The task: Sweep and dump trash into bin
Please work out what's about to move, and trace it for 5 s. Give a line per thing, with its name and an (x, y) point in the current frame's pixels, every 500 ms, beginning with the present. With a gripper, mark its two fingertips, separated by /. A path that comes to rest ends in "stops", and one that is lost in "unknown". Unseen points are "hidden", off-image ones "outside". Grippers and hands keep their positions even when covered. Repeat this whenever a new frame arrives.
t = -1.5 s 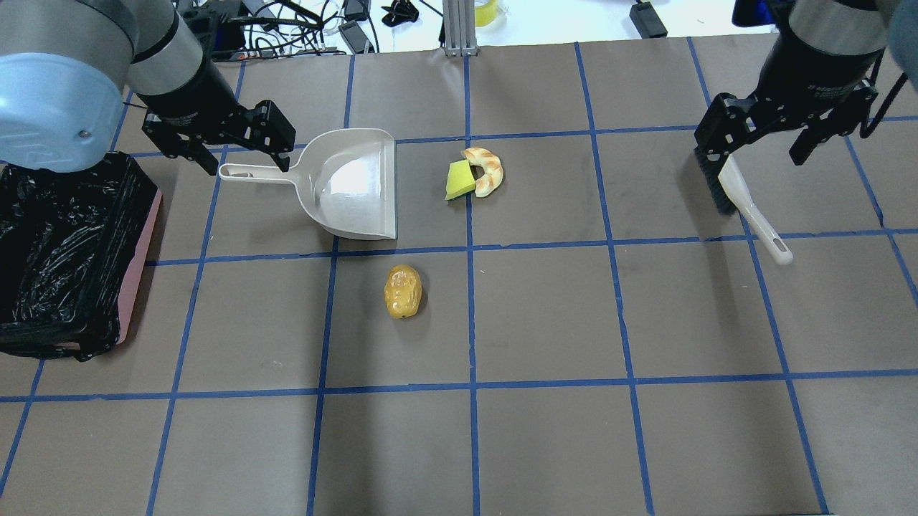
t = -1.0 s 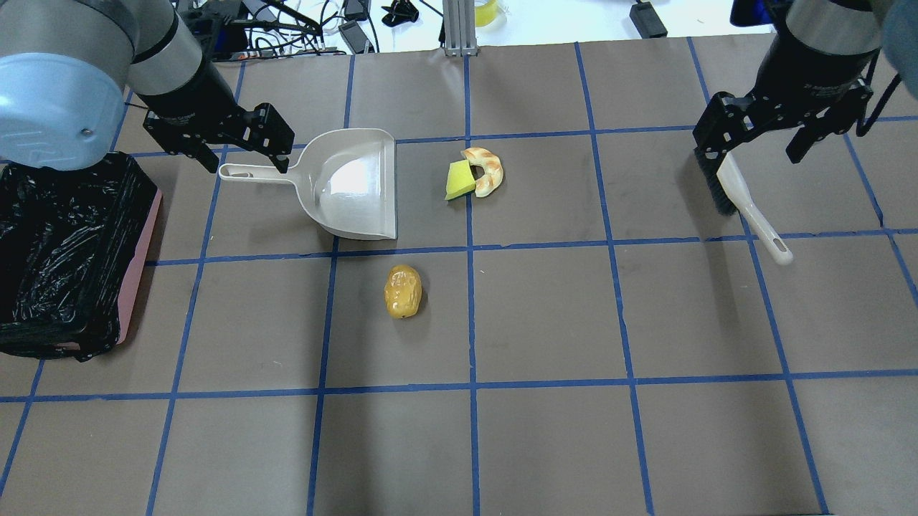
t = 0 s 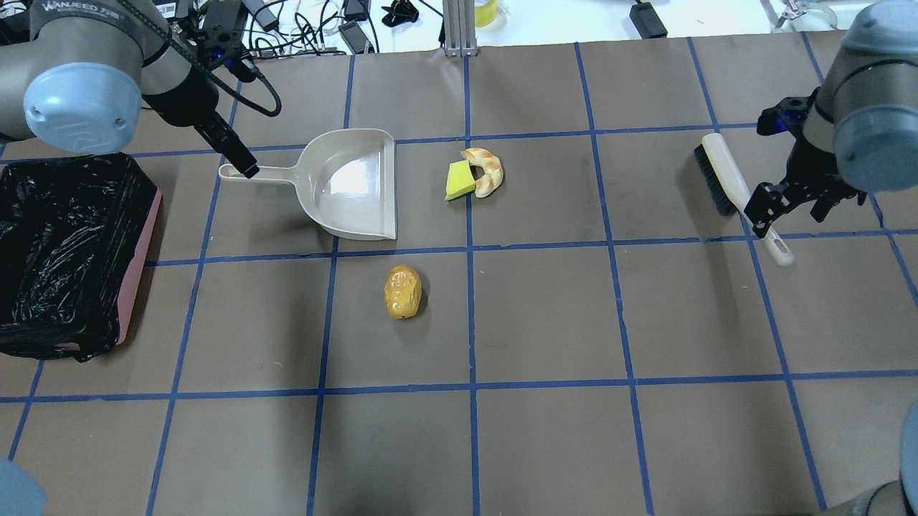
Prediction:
white hand brush with black bristles: (740, 193) (741, 190) (741, 186) (742, 182) (678, 186) (609, 191) (540, 196) (478, 197) (417, 198) (392, 199) (372, 200)
robot's left gripper: (220, 141)/(254, 174) (237, 117)/(242, 162) (245, 134)/(243, 176) (251, 146)/(248, 186) (257, 158)/(254, 197) (261, 171)/(258, 204) (263, 183)/(262, 197) stops
robot's right gripper: (760, 231)/(815, 217) (751, 257)/(801, 242) (758, 255)/(788, 246) (773, 239)/(789, 235) (717, 229)/(735, 227) (613, 232)/(630, 230) (541, 254)/(557, 253) (480, 258)/(494, 257) (432, 255)/(446, 254) (389, 253)/(404, 252) (364, 250)/(379, 251)

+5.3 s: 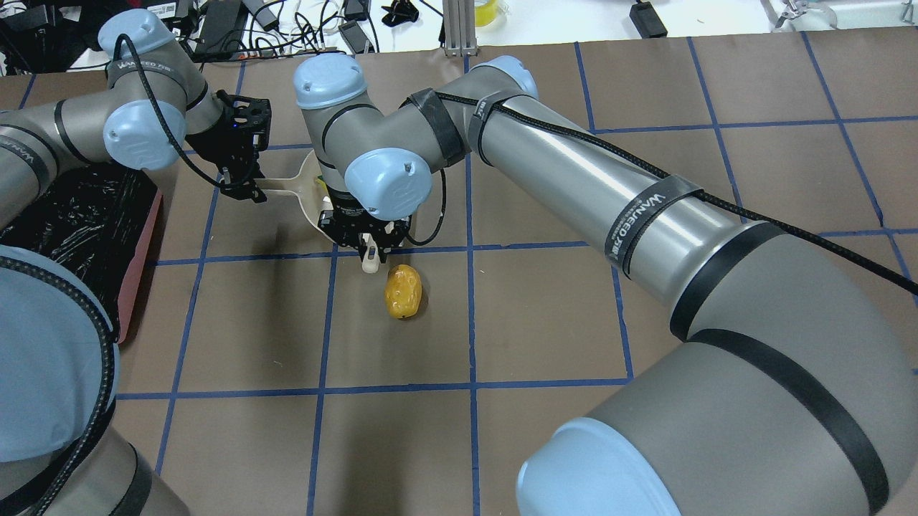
beige dustpan: (334, 189) (334, 190) (334, 191) (334, 194) (332, 195) (331, 195) (331, 195) (331, 195) (332, 196) (336, 201) (310, 215)
white hand brush with black bristles: (359, 201) (398, 190) (429, 174) (433, 150) (403, 153) (398, 151) (416, 144) (435, 138) (503, 137) (542, 217) (509, 271)
yellow and green sponge: (330, 186) (335, 185) (338, 186) (337, 188) (334, 190) (333, 191) (333, 191) (333, 191) (334, 191) (337, 197) (313, 210)
curved croissant piece: hidden hidden (382, 151) (383, 152) (377, 158) (376, 163) (378, 167) (380, 171) (381, 171) (385, 176) (364, 190)
robot's left gripper: (264, 189)/(263, 203) (263, 187)/(261, 201) (264, 191)/(263, 205) (260, 194)/(258, 208) (258, 196)/(256, 209) (258, 195)/(256, 209) (259, 195)/(257, 209) (259, 196)/(258, 209) (259, 196)/(258, 209) (263, 204)/(261, 218) (238, 212)/(235, 226)
robot's right gripper: (368, 263)/(383, 263) (401, 268)/(418, 267) (457, 232)/(473, 227) (474, 197)/(487, 189) (450, 192)/(462, 183) (424, 221)/(437, 213) (433, 224)/(446, 215) (478, 198)/(490, 188) (542, 208)/(558, 200) (558, 293)/(575, 289) (527, 338)/(545, 336)

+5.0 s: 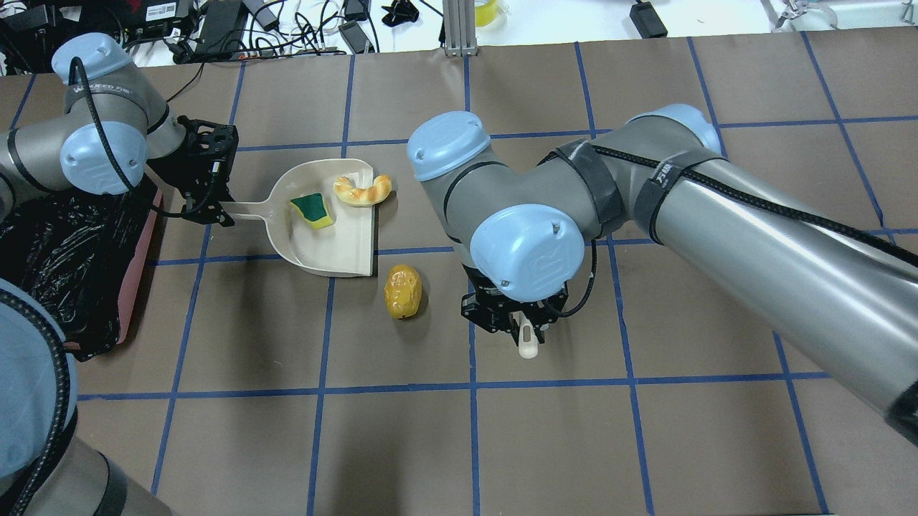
beige dustpan: (308, 216) (294, 251) (298, 280) (300, 282) (296, 281) (295, 281) (295, 281) (295, 281) (291, 279) (259, 266) (163, 229)
white hand brush with black bristles: (506, 275) (469, 314) (448, 346) (432, 353) (377, 346) (329, 340) (318, 339) (350, 340) (389, 333) (428, 309) (523, 253)
yellow and green sponge: (311, 211) (300, 241) (306, 267) (306, 269) hidden hidden hidden hidden hidden hidden hidden
curved croissant piece: (363, 191) (353, 225) hidden hidden (341, 238) hidden hidden hidden hidden hidden hidden
robot's left gripper: (236, 212)/(233, 226) (218, 234)/(212, 249) (225, 263)/(220, 279) (227, 267)/(221, 283) (219, 264)/(214, 280) (220, 265)/(215, 281) (222, 264)/(217, 280) (222, 264)/(217, 280) (217, 265)/(213, 281) (180, 258)/(177, 274) (87, 236)/(84, 252)
robot's right gripper: (524, 341)/(542, 338) (485, 374)/(503, 372) (450, 405)/(467, 406) (415, 411)/(432, 413) (374, 402)/(391, 405) (306, 398)/(322, 400) (288, 399)/(304, 401) (304, 424)/(320, 426) (351, 418)/(368, 419) (459, 378)/(478, 376) (548, 337)/(567, 334)

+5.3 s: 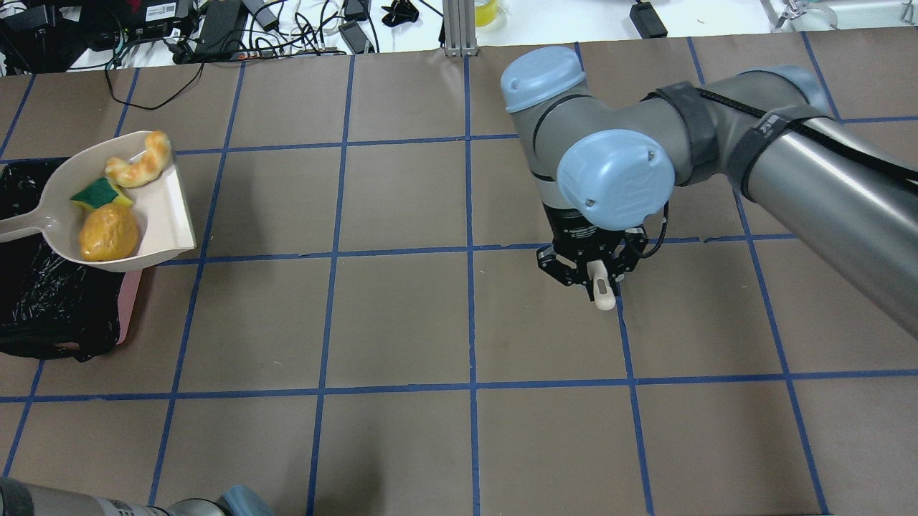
beige dustpan: (103, 205) (18, 233) (2, 268) (1, 287) hidden hidden hidden hidden (60, 215) (165, 195) (270, 176)
white hand brush with black bristles: (582, 218) (652, 180) (715, 168) (746, 169) stops
yellow and green sponge: (99, 196) hidden hidden hidden hidden (23, 244) (28, 256) (35, 273) (42, 288) stops
curved croissant piece: (141, 162) (32, 189) (3, 215) (13, 231) (40, 242) (67, 252) hidden hidden hidden hidden (76, 255)
yellow-brown potato: (109, 232) hidden hidden (32, 292) hidden hidden hidden hidden hidden hidden hidden
robot's left gripper: (9, 237)/(8, 253) outside outside outside outside outside outside outside outside (72, 158)/(65, 177) (186, 161)/(181, 177)
robot's right gripper: (592, 298)/(611, 294) (650, 246)/(668, 243) (743, 223)/(761, 221) (764, 227)/(780, 225) (761, 228)/(778, 226) (755, 227)/(786, 223) (755, 206)/(814, 198) (787, 164)/(857, 153) (802, 155)/(877, 143) stops

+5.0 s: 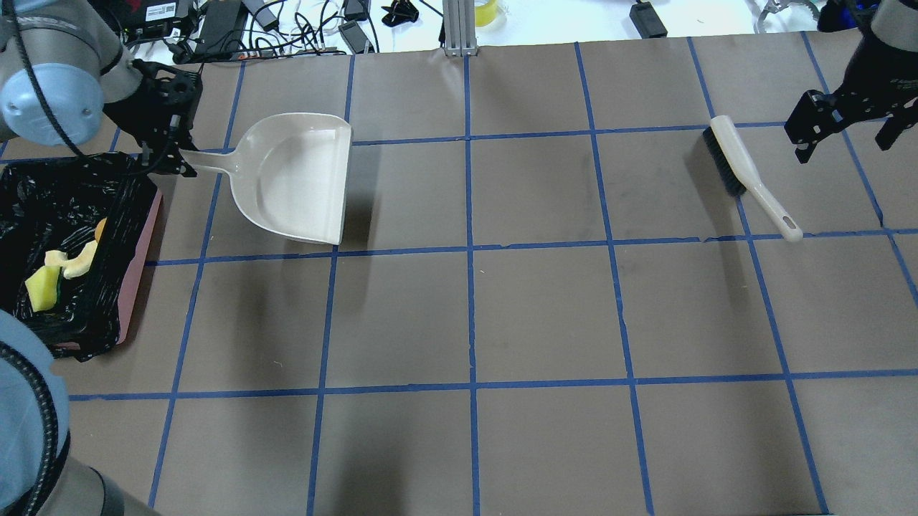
beige dustpan: (278, 175) (302, 179) (309, 186) stops
robot's left gripper: (192, 161)/(187, 177) (226, 163)/(222, 178) (236, 172)/(231, 186) (238, 175)/(234, 189) (238, 161)/(231, 190) (256, 145)/(257, 178) (255, 140)/(271, 178) (246, 132)/(290, 169) (233, 146)/(295, 166) (233, 161)/(299, 171) (229, 161)/(297, 169)
robot's right gripper: (802, 158)/(877, 147) (802, 158)/(877, 146) (802, 158)/(877, 146) (788, 151)/(860, 143) (723, 107)/(801, 111) (668, 119)/(751, 125) (662, 140)/(746, 145) (646, 139)/(727, 141) stops

